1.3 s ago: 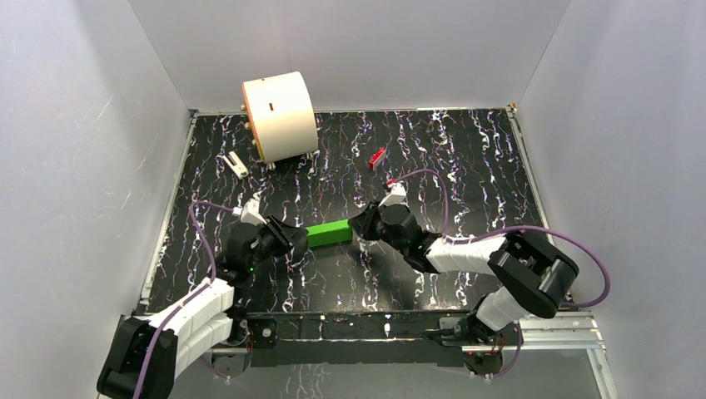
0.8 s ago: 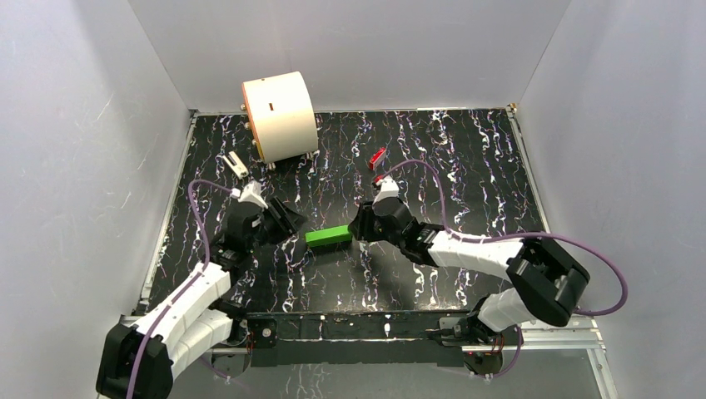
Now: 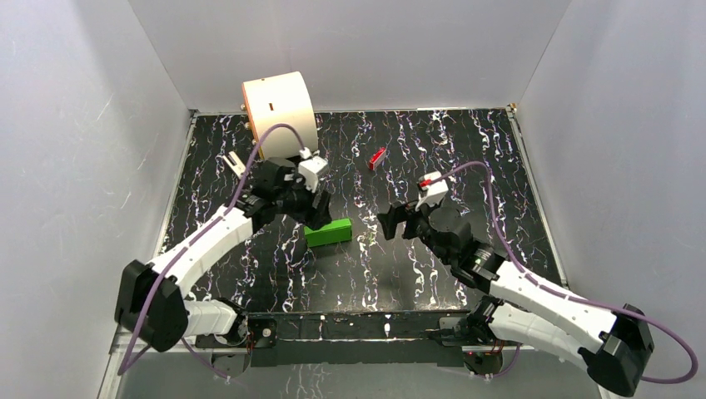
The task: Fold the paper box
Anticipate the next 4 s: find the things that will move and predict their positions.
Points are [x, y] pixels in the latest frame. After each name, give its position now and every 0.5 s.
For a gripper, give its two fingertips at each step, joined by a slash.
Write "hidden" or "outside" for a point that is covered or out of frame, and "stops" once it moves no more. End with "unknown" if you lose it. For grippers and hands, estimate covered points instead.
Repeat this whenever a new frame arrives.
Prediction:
robot's left gripper: [313, 208]/[331, 220] [331, 219]/[343, 237] [335, 231]/[338, 237] [345, 223]/[346, 231] [346, 226]/[345, 244] [345, 212]/[354, 243] [303, 174]/[334, 192] [225, 181]/[260, 174] [204, 192]/[239, 182]
robot's right gripper: [379, 213]/[408, 204] [390, 215]/[419, 206] [393, 218]/[422, 209] [402, 218]/[432, 210] [406, 218]/[437, 211] [410, 220]/[442, 213] [423, 211]/[458, 208] [460, 204]/[496, 208] [477, 208]/[513, 215]

